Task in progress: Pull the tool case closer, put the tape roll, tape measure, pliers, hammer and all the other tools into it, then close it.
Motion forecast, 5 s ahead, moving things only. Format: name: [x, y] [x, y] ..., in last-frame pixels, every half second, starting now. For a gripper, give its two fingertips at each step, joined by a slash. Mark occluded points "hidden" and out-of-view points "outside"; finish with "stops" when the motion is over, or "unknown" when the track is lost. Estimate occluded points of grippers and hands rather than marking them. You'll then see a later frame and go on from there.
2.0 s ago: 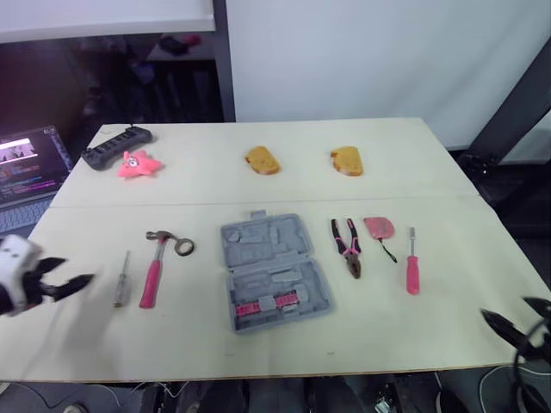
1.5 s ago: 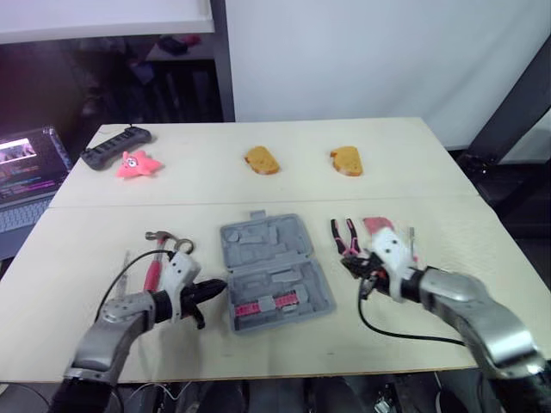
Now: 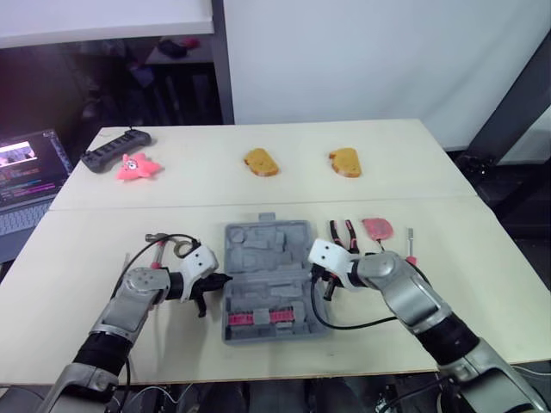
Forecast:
gray tool case: [272, 281] [272, 300] [273, 320] [274, 332] stops
left gripper: [231, 277]/[232, 279] [229, 294]/[231, 296] [228, 311]/[230, 314] [226, 321]/[227, 323] [177, 306]/[178, 308] [115, 277]/[118, 282] [136, 255]/[141, 269] [156, 233]/[165, 256] [170, 230]/[174, 258] [181, 238]/[181, 269] [191, 240]/[190, 263]
right gripper: [312, 271]/[314, 268] [314, 289]/[317, 285] [317, 307]/[320, 303] [324, 319]/[327, 315] [371, 314]/[375, 310] [411, 302]/[418, 291] [368, 295]/[379, 271] [325, 288]/[340, 251] [281, 278]/[295, 236] [273, 267]/[287, 228] [276, 264]/[291, 226]

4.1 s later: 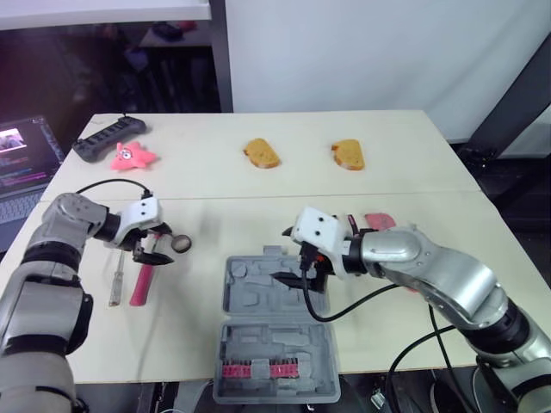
black tape roll: [183, 247] [178, 244] [187, 239] [198, 235] [230, 263] [235, 268] stops
left gripper: [172, 232]/[174, 262] [184, 240]/[183, 271] [193, 239]/[192, 259] [201, 237]/[202, 244] [230, 268]/[229, 274] [234, 273]/[232, 279] [237, 271]/[235, 277] [240, 260]/[233, 276] [246, 249]/[240, 272] [243, 257]/[244, 267] [245, 261]/[245, 273]
right gripper: [269, 274]/[282, 233] [275, 265]/[289, 226] [276, 265]/[291, 226] [276, 266]/[292, 229] [274, 269]/[292, 232] [275, 269]/[293, 232] [275, 269]/[294, 232] stops

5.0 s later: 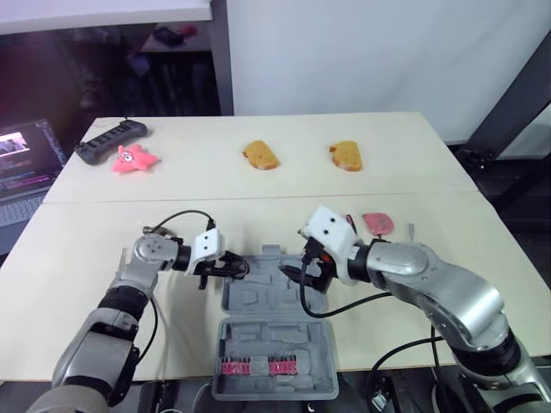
left gripper: [244, 261]/[244, 273] [246, 259]/[247, 272] [144, 252]/[149, 261] [77, 258]/[95, 273] [64, 264]/[90, 286] [132, 268]/[152, 296] [200, 271]/[212, 307] [205, 273]/[216, 311] [210, 274]/[220, 315] [216, 274]/[227, 316] [222, 275]/[234, 318]
right gripper: [278, 267]/[298, 231] [288, 262]/[308, 228] [387, 288]/[421, 265] [455, 299]/[495, 281] [475, 300]/[516, 282] [432, 283]/[471, 268] [384, 263]/[423, 252] [375, 257]/[414, 247] [366, 252]/[405, 243] [363, 249]/[402, 240] [360, 245]/[398, 238]

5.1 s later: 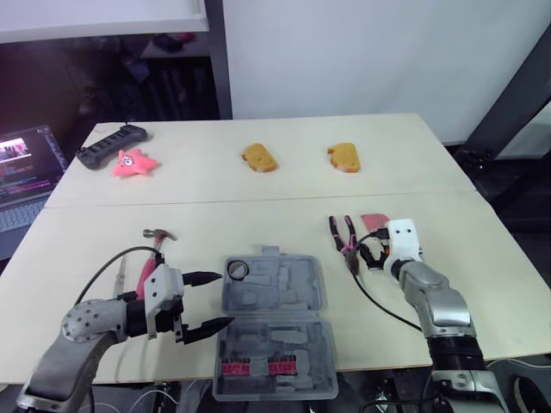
pink tape measure: [379, 227] [379, 226] [381, 241] [381, 284] [380, 330] [383, 343] stops
left gripper: [223, 275]/[235, 318] [223, 275]/[235, 317] [228, 276]/[239, 318] [236, 280]/[245, 324] [238, 283]/[245, 329] [238, 284]/[244, 329] [234, 290]/[240, 335] [225, 298]/[228, 345] [218, 304]/[222, 353] [217, 305]/[220, 355] [218, 301]/[220, 350]
right gripper: [360, 244]/[398, 237] [372, 244]/[389, 241] [379, 259]/[384, 258] [378, 305]/[383, 304] [379, 356]/[385, 355] [377, 370]/[388, 366] [382, 375]/[407, 359] [392, 374]/[401, 332] [388, 371]/[381, 321] [379, 367]/[373, 323] [376, 365]/[373, 326]

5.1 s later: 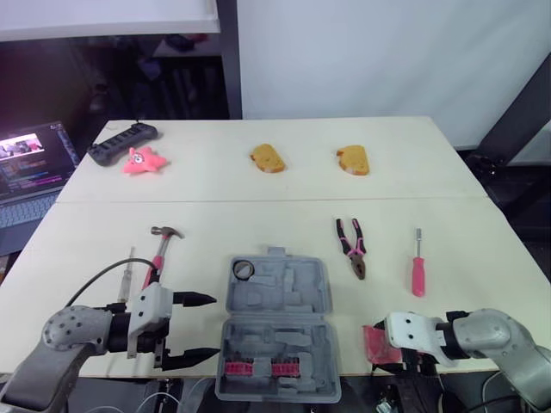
pink tape measure: [382, 345] [350, 315] [317, 285] [305, 274] stops
left gripper: [218, 300]/[220, 349] [208, 289]/[215, 334] [199, 278]/[209, 318] [196, 274]/[208, 312] [197, 274]/[210, 312] [199, 274]/[211, 312] [204, 278]/[216, 316] [204, 277]/[216, 316] [205, 276]/[217, 314] [205, 275]/[218, 313] [206, 272]/[219, 309]
right gripper: [375, 365]/[373, 326] [344, 331]/[344, 299] [313, 297]/[315, 272] [302, 284]/[305, 261] [304, 287]/[307, 263] [307, 289]/[309, 264] [306, 291]/[309, 266] [303, 291]/[305, 264] [302, 285]/[306, 256] [299, 277]/[302, 255] [302, 272]/[309, 254]

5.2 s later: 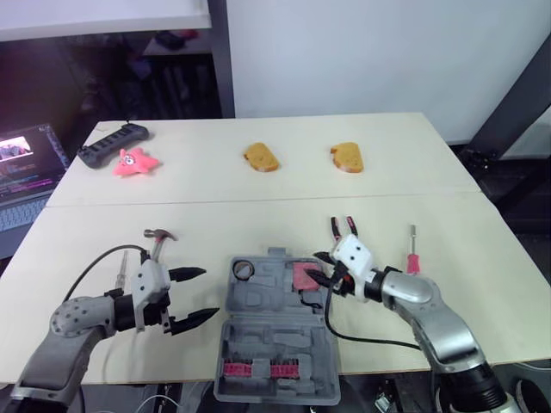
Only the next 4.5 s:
left gripper: [207, 271]/[220, 308] [207, 271]/[220, 309] [205, 272]/[218, 309] [154, 262]/[172, 292] [129, 258]/[149, 286] [144, 265]/[161, 295] [159, 271]/[173, 303] [181, 272]/[193, 307] [197, 272]/[207, 309] [197, 272]/[208, 309]
right gripper: [304, 270]/[313, 254] [302, 278]/[311, 262] [302, 282]/[311, 268] [337, 275]/[347, 261] [362, 268]/[378, 256] [365, 265]/[388, 258] [367, 263]/[399, 260] [352, 261]/[381, 258] [338, 259]/[360, 256] [344, 258]/[356, 256]

